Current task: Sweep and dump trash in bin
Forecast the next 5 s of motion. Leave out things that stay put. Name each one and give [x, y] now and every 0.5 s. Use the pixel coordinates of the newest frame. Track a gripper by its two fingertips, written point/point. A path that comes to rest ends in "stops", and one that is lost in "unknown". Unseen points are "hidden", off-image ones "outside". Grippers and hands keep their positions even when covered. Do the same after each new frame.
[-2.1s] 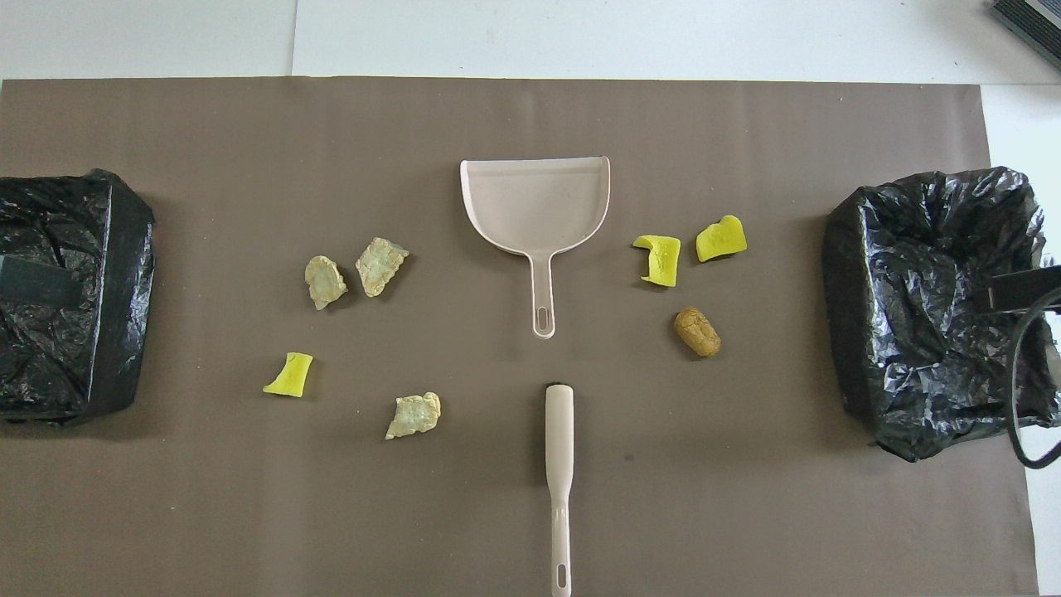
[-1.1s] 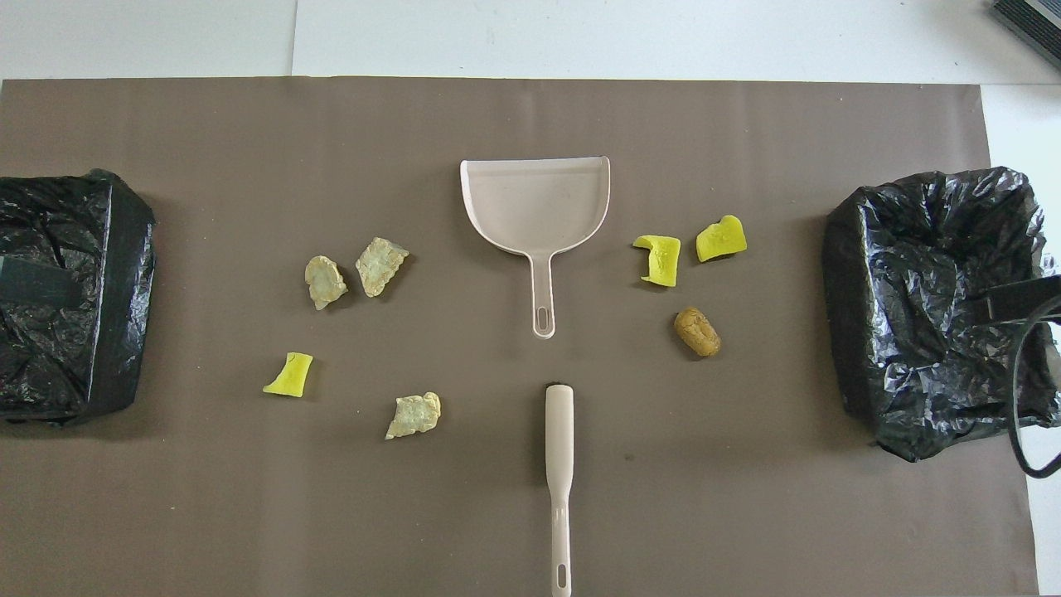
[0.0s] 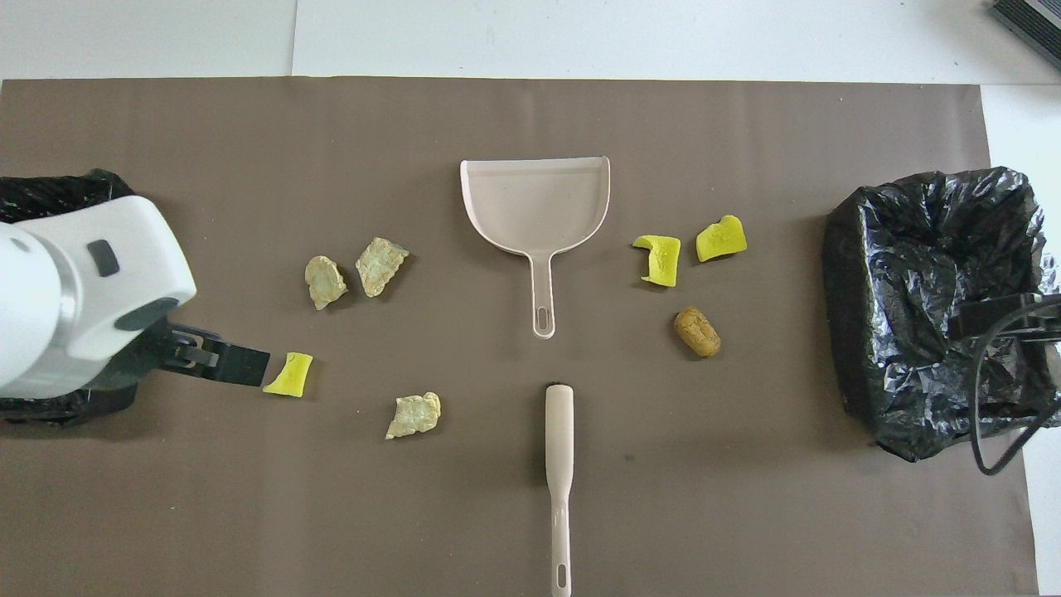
beige dustpan: [537, 222] [537, 222] [537, 222] [537, 222] [537, 222] [537, 222] [538, 222] [555, 203] [580, 215] [584, 275] [542, 353]
beige hand brush: [560, 486] [560, 486] [560, 486] [560, 486] [560, 486] [552, 494] [517, 503] [459, 478] [377, 431] [284, 392] [227, 389]
robot's left gripper: [260, 366]/[167, 341] [421, 437]/[338, 420] [519, 501]/[444, 492] [585, 537]/[517, 534] [581, 538]/[543, 538] [567, 537]/[550, 537] [530, 559]/[512, 560] [477, 532]/[458, 534] [384, 467]/[364, 469] [290, 429]/[269, 434] [243, 428]/[223, 436]
robot's right gripper: [1042, 328]/[952, 328] [931, 307]/[856, 308] [791, 262]/[725, 269] [701, 236]/[637, 240] [616, 251]/[554, 252] [583, 265]/[522, 268] [569, 279]/[521, 287] [580, 267]/[560, 272] [662, 249]/[644, 262] [665, 311]/[652, 330] [627, 383]/[618, 403]

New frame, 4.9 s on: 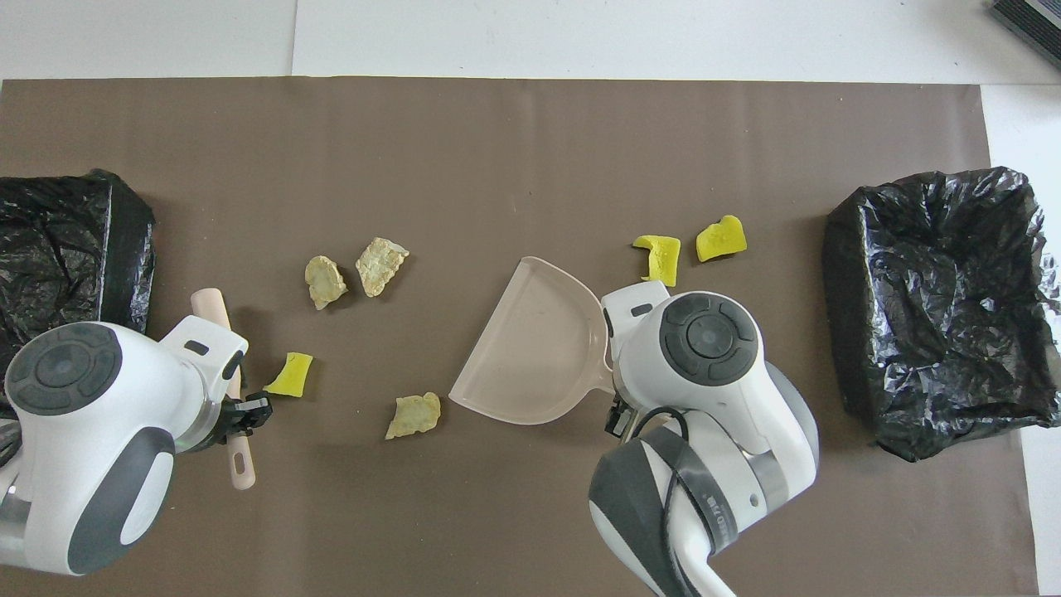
beige dustpan: [544, 350] [534, 367] stops
beige hand brush: [225, 386] [239, 400] [322, 402] [399, 418] [462, 441] [504, 416] [444, 350] [349, 289] [280, 267] [319, 297] [412, 355]
yellow sponge wedge: [290, 376] [294, 376] [350, 368] [425, 380] [490, 407] hidden [506, 416] stops
small pale bread chunk: [325, 282] [325, 282] [325, 283] [325, 284] [325, 284] [325, 284] [325, 284] [325, 284] [327, 284] [362, 296] [457, 342]
large pale bread chunk: [381, 265] [381, 265] [381, 265] [381, 265] [381, 265] [381, 265] [381, 265] [381, 265] [381, 265] [401, 270] [480, 305]
bread chunk with orange striped crust: [414, 415] [414, 415] [414, 415] [433, 429] [451, 428] [467, 397] [456, 374] [451, 366] stops
robot's left gripper: [245, 426]/[225, 433] [255, 439]/[236, 446] [334, 440]/[316, 444] [412, 458]/[394, 460] [475, 490]/[457, 491] [521, 465]/[503, 468] [485, 401]/[467, 406] [356, 325]/[338, 327] [268, 310]/[250, 309] [309, 333]/[292, 330] [407, 402]/[391, 395]

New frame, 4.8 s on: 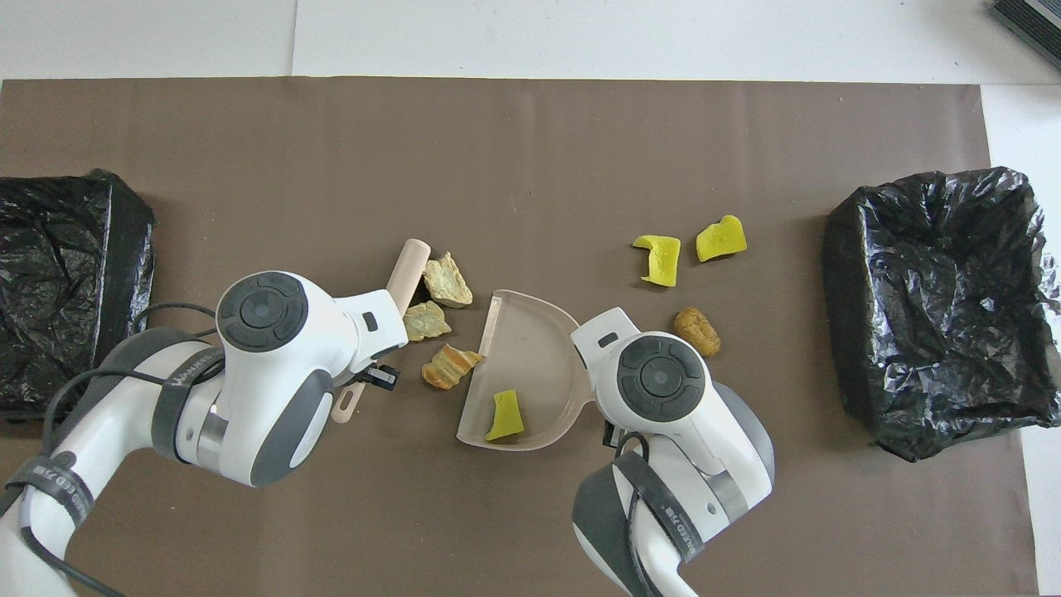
beige dustpan: [535, 373] [535, 373] [535, 373] [542, 374] [623, 323] [783, 283] [942, 285] [1018, 315] [1028, 328] [1034, 312] [1031, 281]
beige hand brush: [380, 328] [464, 398] [464, 393] [439, 377] [425, 383] [465, 452] [507, 515] [521, 532] stops
yellow sponge wedge: [506, 416] [519, 421] [545, 411] [552, 413] [630, 366] [783, 329] [955, 331] [1029, 354] [993, 370] [969, 377] [975, 376]
small pale bread chunk: [424, 322] [511, 377] [520, 380] [527, 381] [604, 328] [755, 284] [921, 286] [967, 317] [936, 365] [935, 401] [933, 401]
large pale bread chunk: [446, 282] [536, 342] [550, 348] [559, 350] [647, 303] [804, 263] [968, 259] [1022, 285] [976, 307] [956, 313] [966, 312]
bread chunk with orange striped crust: [451, 366] hidden [511, 425] [518, 426] [585, 374] [731, 333] [899, 338] [982, 369] [942, 347] [897, 312] [897, 312]
robot's left gripper: [373, 374]/[357, 367] [459, 449]/[443, 441] [462, 441]/[445, 436] [446, 421]/[428, 421] [417, 406]/[398, 408] [479, 496]/[460, 497] [523, 587]/[505, 588] [533, 586]/[508, 588] [530, 542]/[462, 543] [413, 382]/[333, 377] [251, 282]/[156, 274]
robot's right gripper: [620, 385]/[615, 405] [620, 385]/[615, 405] [620, 386]/[616, 406] [625, 389]/[620, 409] [696, 361]/[688, 382] [883, 313]/[871, 334] outside outside outside outside outside

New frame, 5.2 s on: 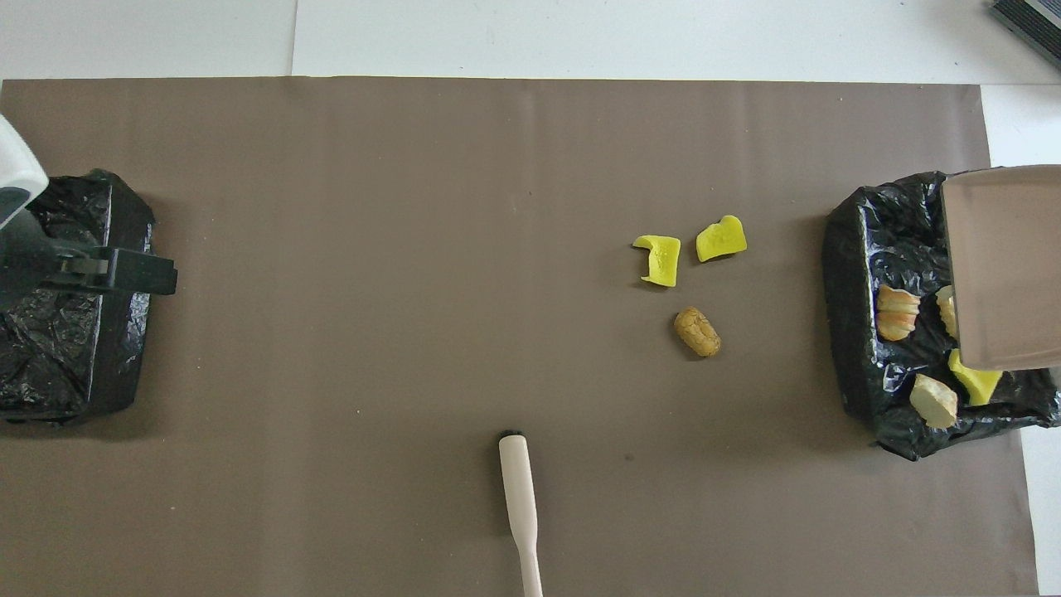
beige dustpan: [1023, 269] [834, 238] [646, 231] [545, 253] [509, 259] stops
robot's left gripper: [169, 279]/[65, 272] [85, 287]/outside [41, 298]/outside [38, 300]/outside [40, 302]/outside [54, 298]/outside [185, 272]/[85, 256] [374, 274]/[291, 265] [516, 305]/[446, 306] [556, 351]/[495, 353] [535, 347]/[503, 350]
robot's right gripper: outside [963, 257]/[953, 282] [706, 296]/[688, 310] [573, 317]/[552, 322] [531, 328]/[511, 330] [578, 339]/[517, 347] [644, 415]/[569, 428] [624, 527]/[553, 541] [590, 565]/[525, 583] [571, 573]/[508, 589] [574, 578]/[512, 593]

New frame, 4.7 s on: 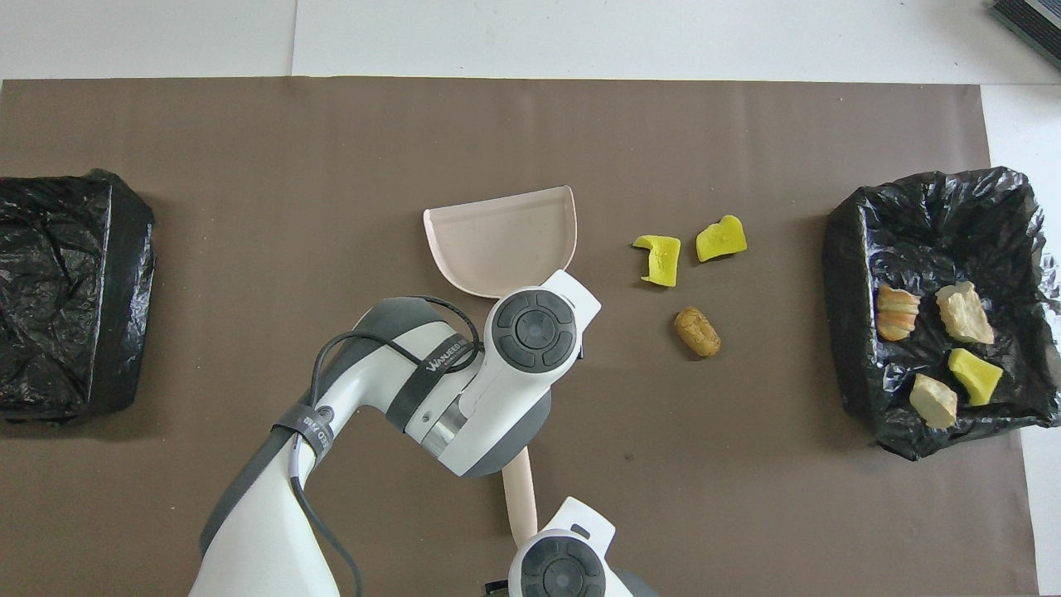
beige dustpan: [506, 259] [506, 254] [500, 230] [511, 234] [526, 251] [537, 271] [550, 296] [554, 313] stops
beige hand brush: [524, 532] [525, 534] [542, 533] [598, 519] [686, 483] [749, 367] [779, 268] [721, 281] [643, 318] [647, 326] [726, 363]
notched yellow sponge piece: [660, 259] [660, 259] [660, 259] [660, 259] [660, 259] [660, 259] [660, 259] [644, 269] [583, 304] [554, 319] [548, 319]
heart-shaped yellow sponge piece: [721, 239] [721, 239] [721, 239] [721, 239] [721, 239] [721, 239] [721, 239] [682, 255] [609, 290] [579, 303] [575, 303]
small brown potato: [698, 332] [698, 332] [698, 332] [698, 332] [698, 332] [698, 332] [698, 332] hidden hidden [657, 395] [698, 437]
robot's left gripper: [553, 351]/[495, 354] [525, 342]/[504, 344] [499, 322]/[478, 320] [485, 328]/[466, 319] [464, 330]/[449, 316] [453, 329]/[442, 312] [459, 343]/[451, 324] [460, 362]/[453, 342] stops
robot's right gripper: [572, 576]/[510, 590] [568, 584]/[523, 594] [563, 590]/[544, 593] [608, 593]/[588, 595] [708, 557]/[687, 558] [760, 434]/[740, 436] [810, 314]/[791, 319] [756, 319]/[739, 325] [663, 364]/[647, 368] [654, 381]/[637, 385] [776, 394]/[756, 396]

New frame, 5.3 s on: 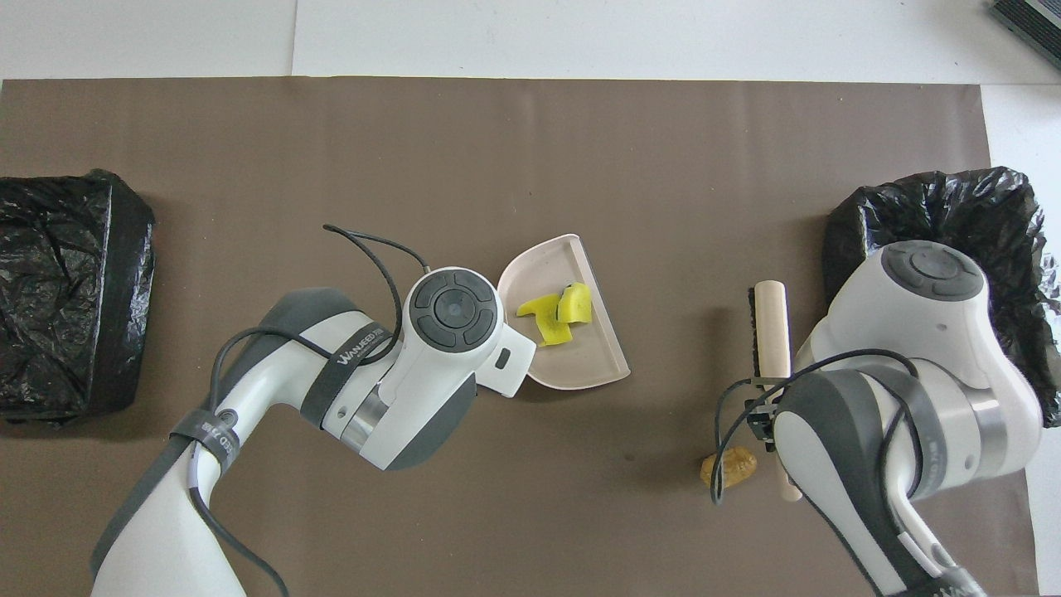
beige dustpan: [547, 317] [542, 319] [546, 336] [549, 369] [554, 383] stops
beige hand brush: [778, 390] [792, 462] [736, 515] [710, 494] [714, 491] [728, 519] [714, 485] [713, 419] [791, 469] [811, 510] [821, 512]
notched yellow sponge piece: [545, 318] [541, 319] [542, 335] [546, 369] [549, 382] [550, 383] [550, 383] stops
heart-shaped yellow sponge piece: [574, 303] [570, 306] [573, 325] [577, 360] [580, 373] [582, 375] stops
small brown potato: [728, 468] [731, 479] [726, 481] hidden hidden [734, 483] hidden hidden hidden [790, 441] [791, 441]
robot's left gripper: [453, 362]/[446, 342] [445, 357]/[440, 336] [440, 360]/[438, 339] [443, 390]/[441, 369] [445, 401]/[444, 379] [445, 401]/[445, 380] [446, 402]/[445, 381] [446, 402]/[445, 381] [448, 404]/[447, 383] stops
robot's right gripper: [789, 441]/[769, 440] [793, 518]/[772, 511] [728, 582]/[709, 571] [696, 548]/[678, 539] [704, 551]/[684, 541] [704, 589]/[687, 574] [687, 545]/[671, 532] [683, 453]/[665, 442] [785, 521]/[764, 514] [817, 573]/[796, 564] [793, 565]/[774, 556]

